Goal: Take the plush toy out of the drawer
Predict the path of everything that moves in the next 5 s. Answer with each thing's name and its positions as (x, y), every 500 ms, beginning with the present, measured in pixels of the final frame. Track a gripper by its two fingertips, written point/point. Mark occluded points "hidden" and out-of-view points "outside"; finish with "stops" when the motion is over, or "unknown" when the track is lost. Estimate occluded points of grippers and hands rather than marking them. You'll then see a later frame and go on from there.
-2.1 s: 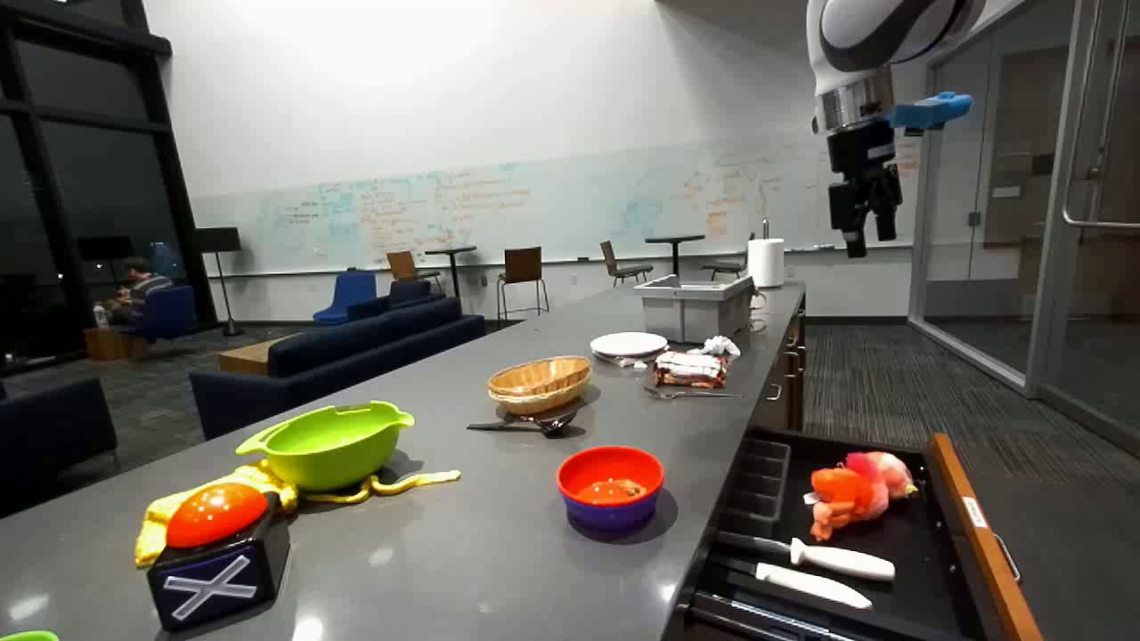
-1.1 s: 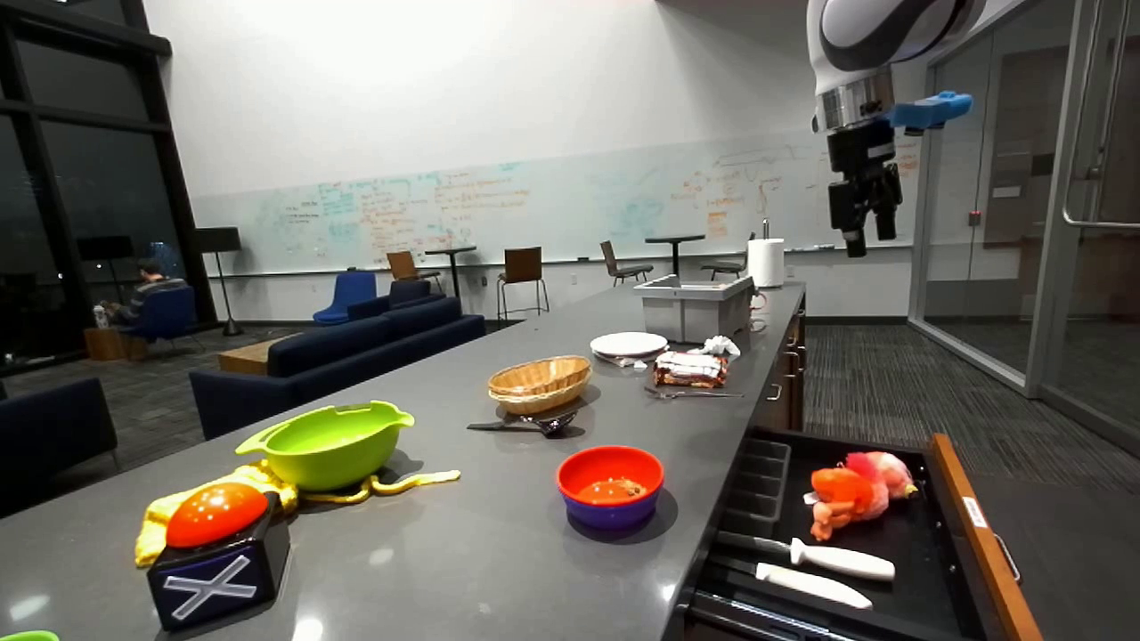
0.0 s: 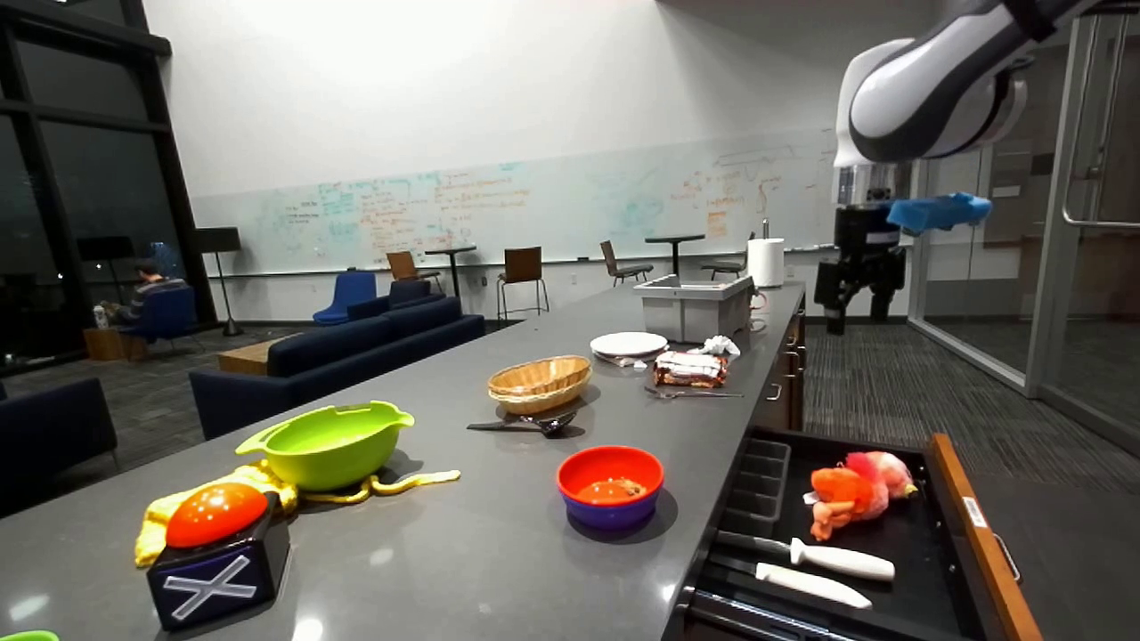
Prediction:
gripper: (877, 323)/(838, 335) (899, 384)/(843, 395) (897, 387)/(839, 397) (907, 404)/(840, 405) (890, 431)/(824, 416) (910, 456)/(852, 429) (940, 487)/(884, 454) (929, 487)/(875, 451) (915, 485)/(862, 447) (904, 493)/(852, 454) (901, 492)/(850, 453)

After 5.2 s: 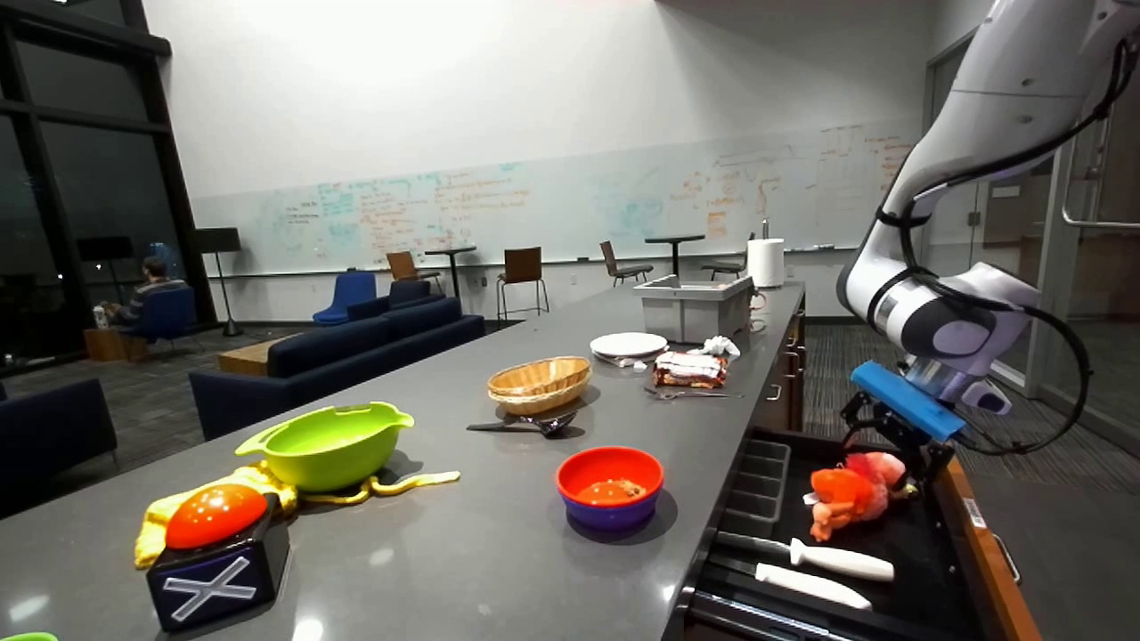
orange and pink plush toy: (857, 490) (850, 490) (842, 489) (828, 485) (819, 480) (811, 444) (792, 393) (757, 396) (719, 408) (685, 418) (664, 428)
gripper: (894, 489)/(846, 450) (884, 500)/(839, 461) (870, 511)/(834, 479) (847, 497)/(834, 485) (836, 487)/(826, 478) (827, 447)/(817, 439) (810, 395)/(801, 387) (765, 369)/(756, 361) (715, 386)/(707, 378) (687, 417)/(679, 408) (677, 431)/(659, 409)

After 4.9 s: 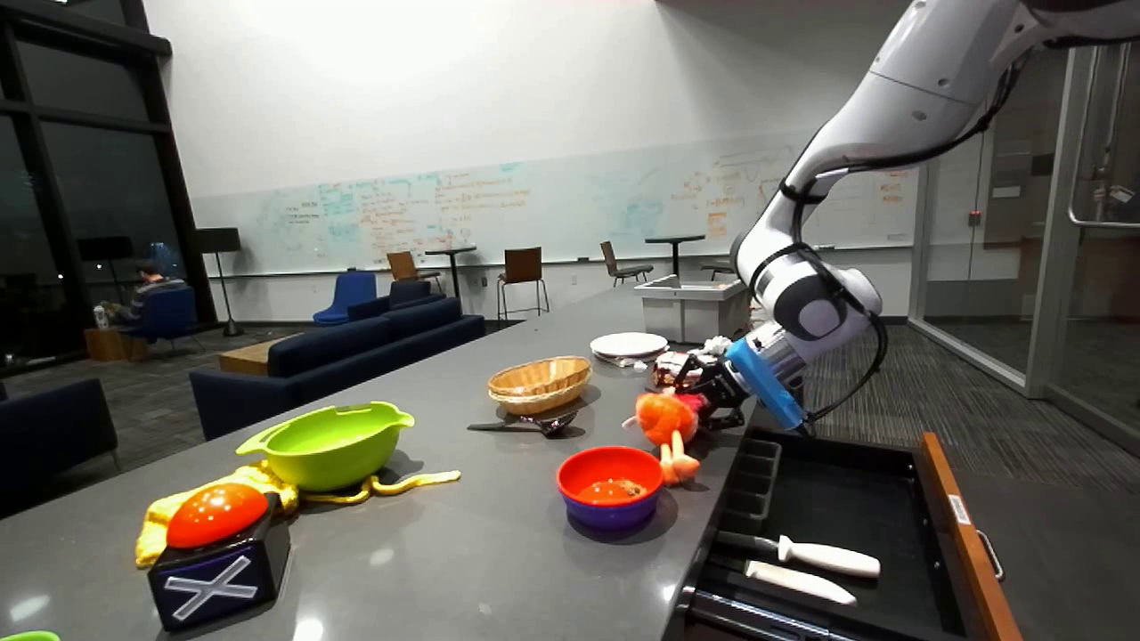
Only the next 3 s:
gripper: (677, 429)/(663, 412) (683, 430)/(654, 394) (705, 425)/(669, 391) (750, 418)/(707, 387) (820, 432)/(768, 401) (852, 414)/(799, 381) (859, 401)/(808, 365)

